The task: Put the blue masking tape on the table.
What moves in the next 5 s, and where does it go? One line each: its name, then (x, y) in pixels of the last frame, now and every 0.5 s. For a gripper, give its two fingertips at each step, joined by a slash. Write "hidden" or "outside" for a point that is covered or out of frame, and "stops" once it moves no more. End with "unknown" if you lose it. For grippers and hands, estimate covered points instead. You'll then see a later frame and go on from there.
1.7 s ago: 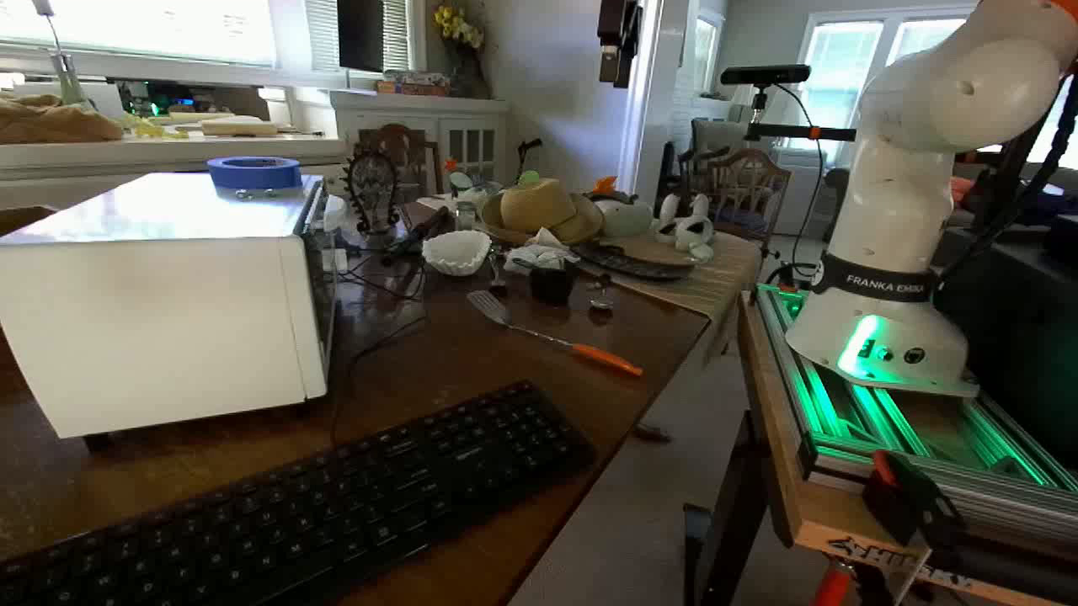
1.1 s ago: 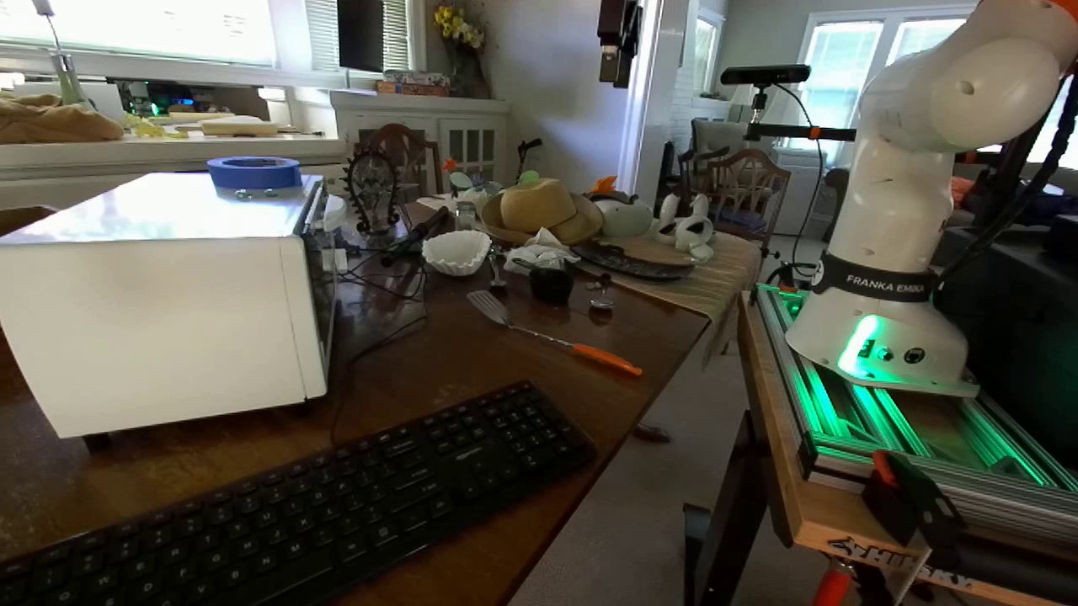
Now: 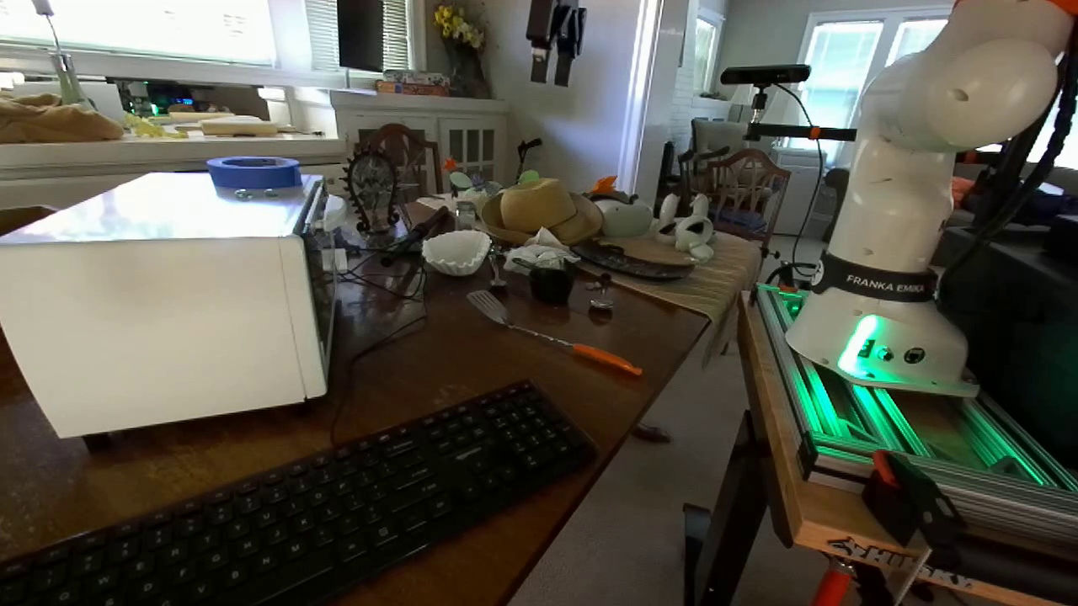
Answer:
gripper: (560, 86)/(540, 84) (500, 100)/(465, 98) (466, 100)/(428, 98) (457, 95)/(423, 94) (415, 94)/(388, 96) (407, 95)/(380, 97) (408, 95)/(380, 98) (409, 107)/(380, 110) (416, 116)/(387, 120) (414, 127)/(385, 133) (393, 151)/(349, 158)

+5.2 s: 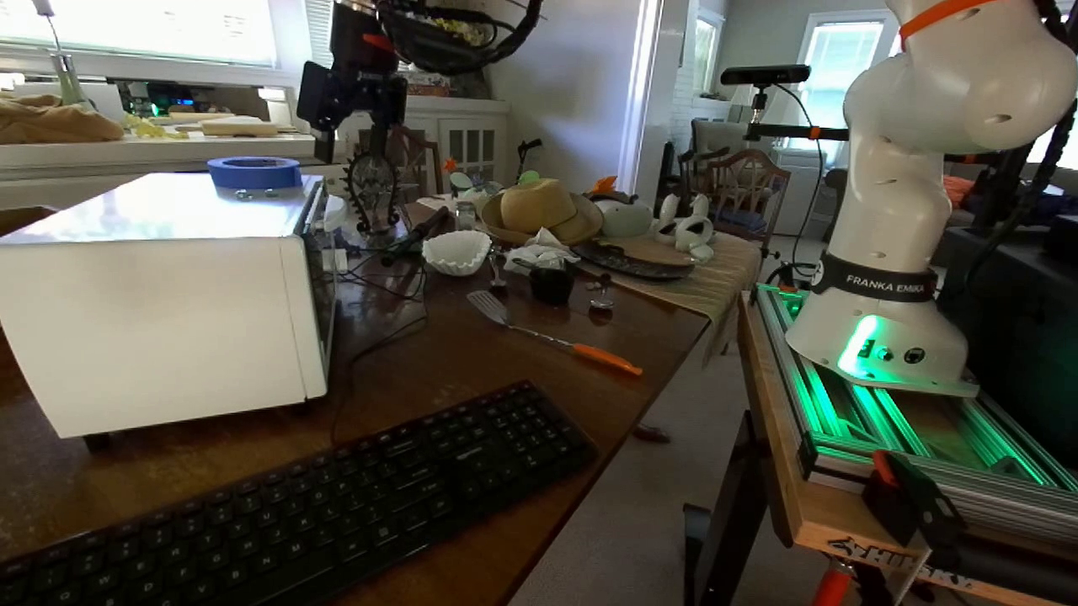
blue masking tape roll: (254, 172) (254, 172) (254, 172) (254, 172) (254, 172) (254, 172) (254, 172) (251, 172) (248, 172) (250, 169) (289, 150)
gripper: (373, 154)/(325, 160) (348, 155)/(305, 166) (338, 155)/(301, 170) (326, 173)/(309, 179) (319, 170)/(302, 175) (319, 172)/(296, 179) (308, 175)/(293, 180) (301, 174)/(287, 178) (295, 176)/(294, 176) (294, 176)/(294, 176) (321, 136)/(320, 137)

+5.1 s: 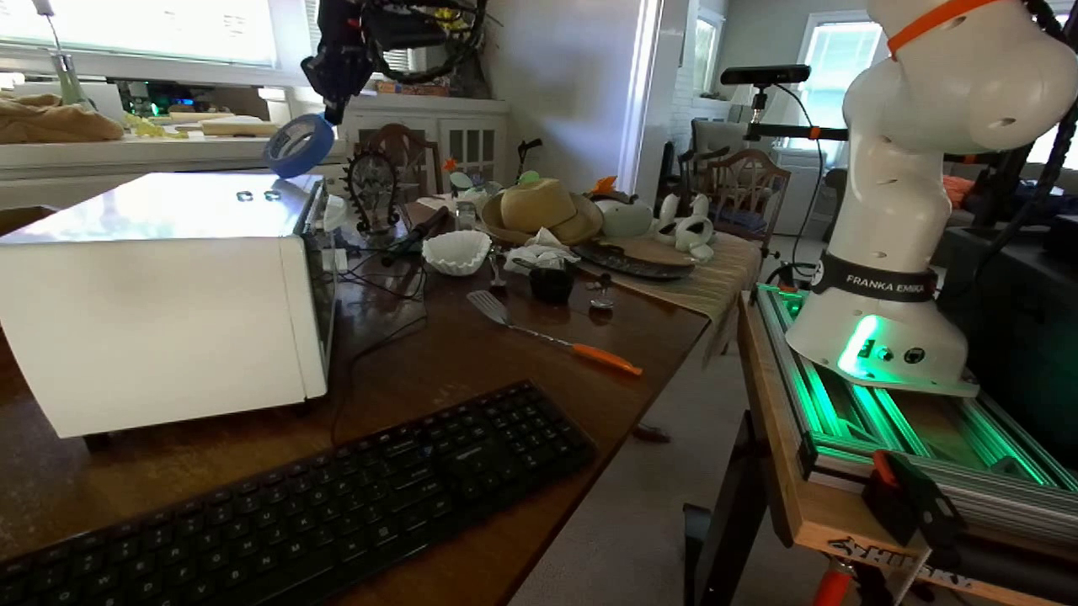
blue masking tape roll: (300, 145) (335, 132) (369, 121) (430, 124) (477, 145) (478, 157) (466, 158) (462, 159) (458, 159) (453, 155) (450, 153)
gripper: (333, 121)/(333, 121) (346, 95)/(346, 95) (380, 82)/(380, 82) (440, 84)/(440, 84) (489, 104)/(489, 104) (491, 118)/(490, 118) (479, 117)/(479, 117) (474, 117)/(474, 117) (468, 118)/(468, 118) stops

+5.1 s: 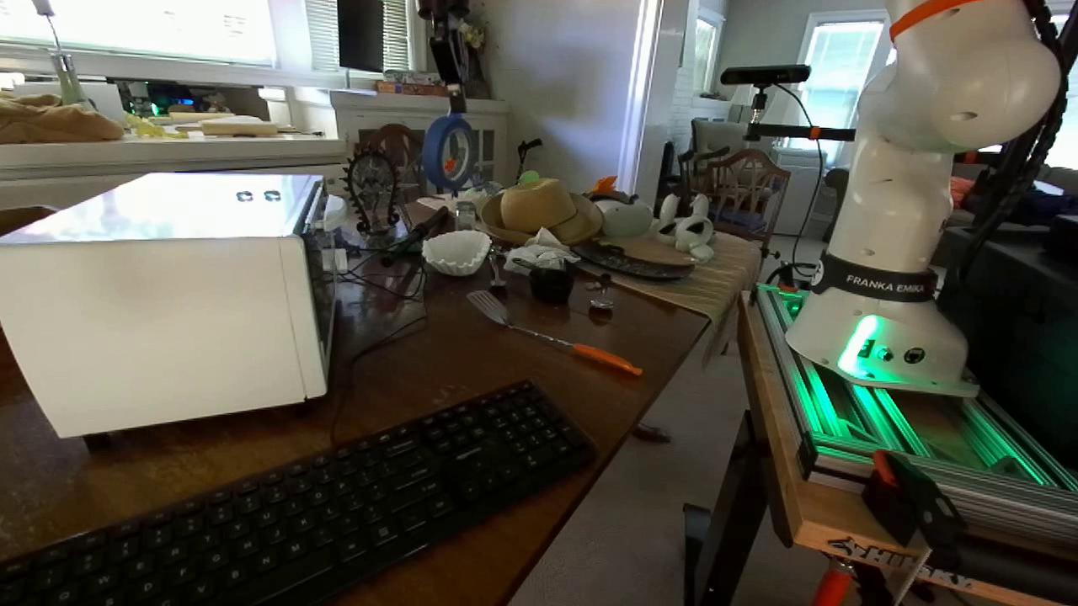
blue masking tape roll: (450, 153) (428, 141) (407, 130) (413, 140) (422, 154) (441, 157) (467, 144) (492, 124) (481, 117) (438, 123) (400, 124)
gripper: (460, 113)/(460, 113) (426, 86)/(426, 86) (413, 95)/(413, 95) (420, 101)/(420, 101) (426, 125)/(426, 125) (455, 117)/(455, 117) (483, 110)/(483, 110) (508, 84)/(508, 83) (502, 76)/(502, 76) (448, 88)/(448, 88) (405, 87)/(405, 87)

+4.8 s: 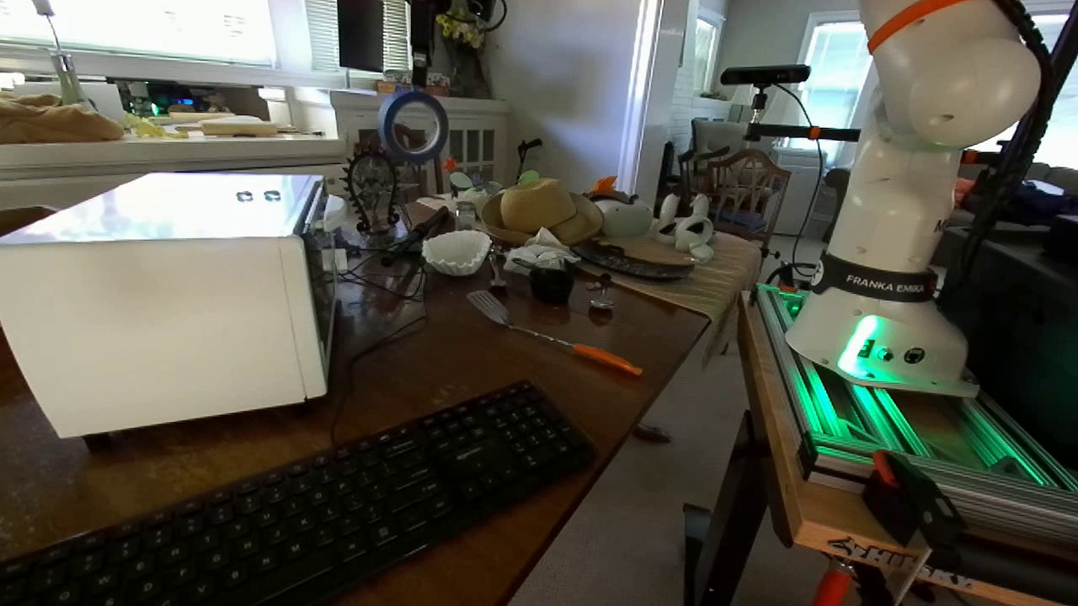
blue masking tape roll: (413, 126) (389, 123) (407, 129) (448, 143) (464, 152) (485, 168) (506, 195) (514, 208) stops
gripper: (421, 88)/(421, 87) (389, 86)/(389, 86) (407, 99)/(407, 99) (455, 111)/(455, 111) (473, 117)/(473, 117) (494, 133)/(494, 133) (517, 160)/(517, 160) (525, 172)/(525, 172) stops

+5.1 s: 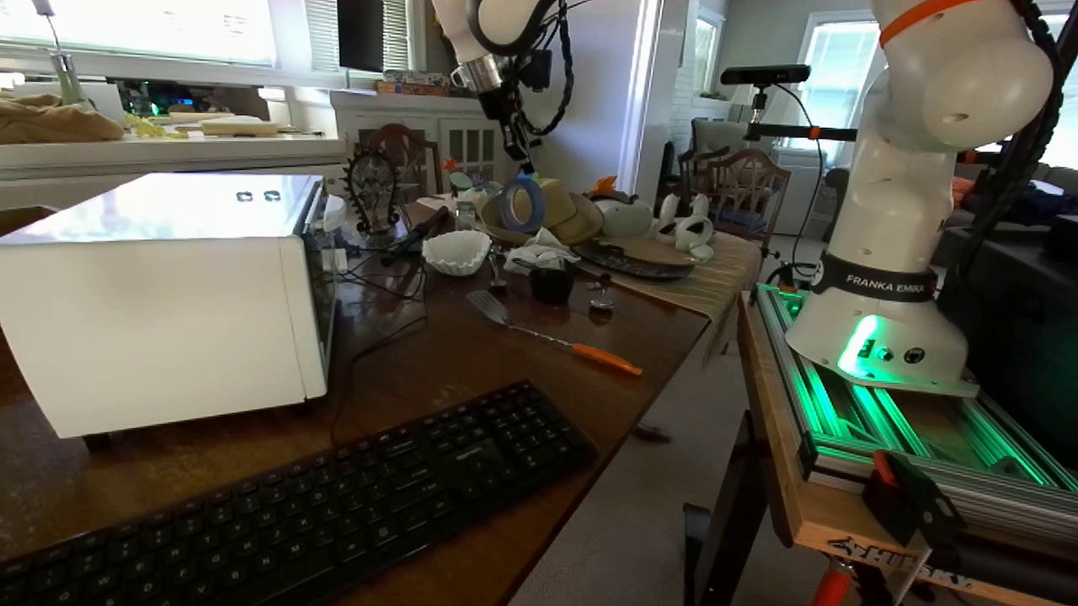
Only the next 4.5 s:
blue masking tape roll: (522, 205) (523, 215) (521, 225) (516, 235) (512, 240) (509, 246) stops
gripper: (530, 171)/(530, 171) (530, 184)/(530, 184) (525, 191)/(525, 191) (519, 203)/(520, 203) (511, 219)/(511, 219) (511, 235)/(511, 235) (510, 239)/(510, 239) (514, 237)/(514, 237) (518, 229)/(518, 230) (524, 235)/(524, 236)

